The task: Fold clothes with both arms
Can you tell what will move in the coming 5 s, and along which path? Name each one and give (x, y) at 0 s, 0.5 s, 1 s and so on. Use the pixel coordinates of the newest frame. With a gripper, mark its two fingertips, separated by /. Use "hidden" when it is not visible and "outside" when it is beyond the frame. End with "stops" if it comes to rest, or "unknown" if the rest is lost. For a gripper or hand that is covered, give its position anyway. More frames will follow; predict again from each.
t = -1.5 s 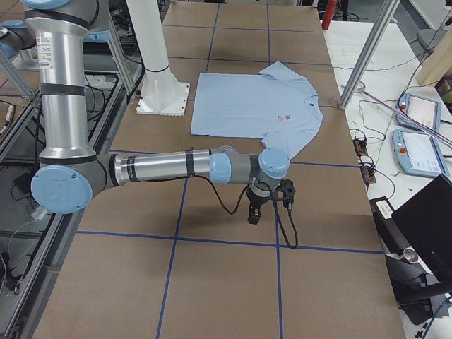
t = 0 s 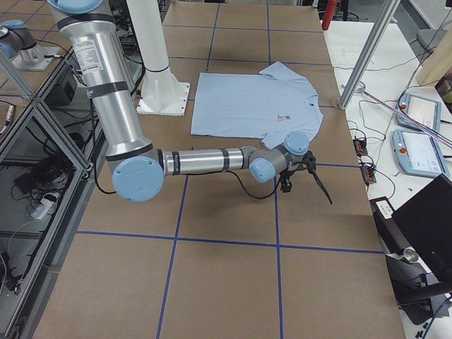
robot's right gripper: (279, 168)/(283, 187) (288, 149)/(293, 165) (288, 144)/(291, 160) (290, 149)/(291, 159) (290, 153)/(290, 161) (292, 153)/(292, 161) (291, 156)/(291, 164) (290, 159)/(290, 161) (290, 146)/(290, 146) (291, 119)/(291, 119) (296, 115)/(296, 115)

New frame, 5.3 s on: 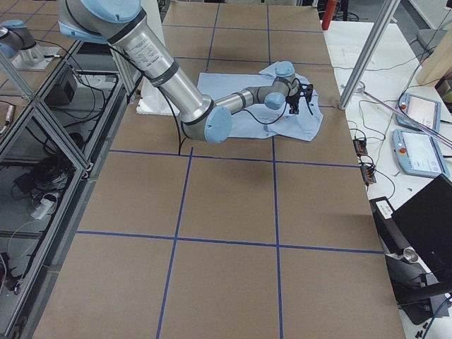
robot's left gripper: (265, 0)/(263, 4) (272, 16)/(272, 19) (279, 44)/(280, 49) (279, 55)/(279, 60) (276, 61)/(277, 65) (276, 62)/(276, 66) (277, 65)/(277, 66) (281, 65)/(281, 65) (281, 75)/(281, 75) (282, 80)/(282, 80) (275, 76)/(277, 78)
robot's right gripper: (297, 112)/(297, 113) (296, 96)/(294, 107) (288, 93)/(286, 109) (286, 97)/(284, 114) (286, 98)/(284, 114) (286, 98)/(284, 114) (286, 98)/(284, 114) (286, 99)/(284, 115) (285, 104)/(283, 120) (286, 104)/(283, 121) (277, 102)/(275, 118)

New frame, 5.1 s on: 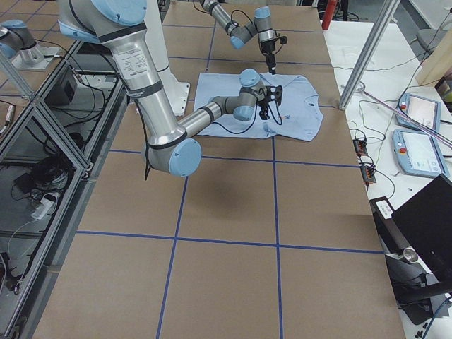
robot's left gripper: (271, 74)/(273, 75) (260, 66)/(262, 65) (255, 63)/(257, 62) (254, 62)/(257, 62) (254, 62)/(257, 61) (254, 62)/(257, 61) (254, 62)/(257, 62) (254, 62)/(257, 62) (254, 62)/(257, 62) (254, 62)/(257, 62) (245, 64)/(249, 64)
robot's right gripper: (270, 101)/(267, 117) (237, 95)/(232, 109) (210, 105)/(202, 117) (205, 113)/(197, 125) (200, 120)/(193, 131) (196, 126)/(191, 134) (195, 132)/(193, 134) (195, 131)/(192, 135) (195, 130)/(190, 137) (192, 133)/(192, 134) (192, 129)/(192, 129)

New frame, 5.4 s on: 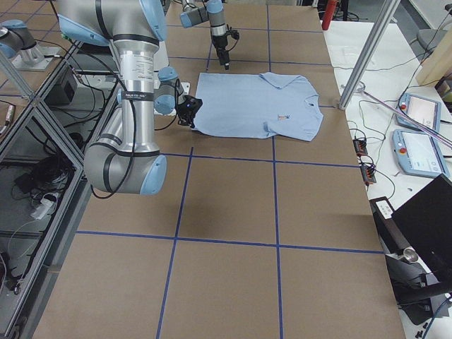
light blue T-shirt: (257, 107) (257, 107) (257, 107) (257, 107) (257, 106) (257, 106) (257, 106) (253, 102) (251, 99) (259, 100) (268, 101)
robot's left gripper: (224, 66)/(228, 70) (203, 68)/(209, 75) (197, 69)/(202, 76) (197, 70)/(202, 76) (198, 71)/(202, 77) (199, 74)/(201, 76) (200, 73)/(200, 74) (195, 64)/(195, 64) (191, 56)/(192, 56) (214, 57)/(215, 57) (245, 57)/(245, 57)
robot's right gripper: (193, 127)/(193, 127) (193, 127)/(193, 127) (194, 126)/(194, 127) (194, 127)/(194, 127) (194, 127)/(194, 128) (194, 127)/(194, 128) (194, 127)/(194, 127) (192, 121)/(192, 121) (192, 112)/(192, 112) (217, 112)/(217, 112) (259, 121)/(259, 121)

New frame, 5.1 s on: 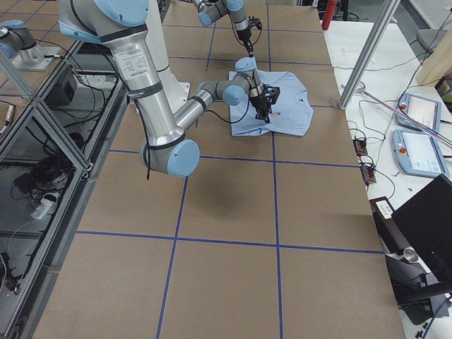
robot's left gripper: (252, 58)/(252, 58) (273, 60)/(273, 60) (283, 60)/(283, 60) (288, 64)/(288, 64) (288, 66)/(288, 66) (288, 65)/(290, 67) (288, 62)/(291, 64) (286, 62)/(288, 63) (284, 59)/(288, 60) stops
robot's right gripper: (268, 122)/(268, 122) (290, 121)/(290, 121) (299, 124)/(299, 124) (300, 124)/(299, 124) (300, 125)/(300, 125) (302, 118)/(300, 122) (279, 107)/(276, 116) (258, 115)/(253, 125) (253, 127)/(247, 137) (252, 130)/(248, 138) (252, 130)/(250, 133)

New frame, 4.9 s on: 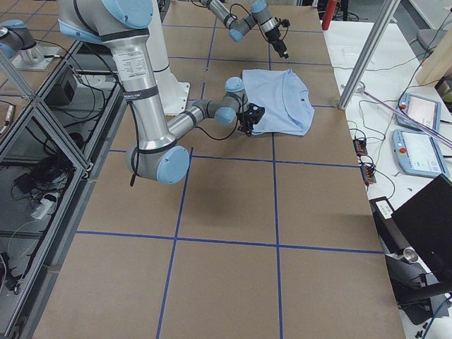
light blue T-shirt: (277, 102) (276, 102) (262, 106) (240, 112) (220, 117) stops
robot's left gripper: (283, 58)/(287, 59) (282, 58)/(287, 59) (280, 56)/(284, 56) (269, 53)/(274, 52) (247, 53)/(253, 53) (230, 64)/(236, 68) (224, 74)/(229, 79) (224, 77)/(229, 81) (224, 79)/(228, 82) (226, 80)/(227, 82) (243, 73)/(243, 73)
robot's right gripper: (252, 130)/(249, 134) (250, 129)/(250, 129) (219, 115)/(218, 115) (178, 109)/(177, 110) (192, 104)/(183, 113) (231, 97)/(221, 110) (246, 101)/(237, 114) (252, 100)/(244, 114) stops

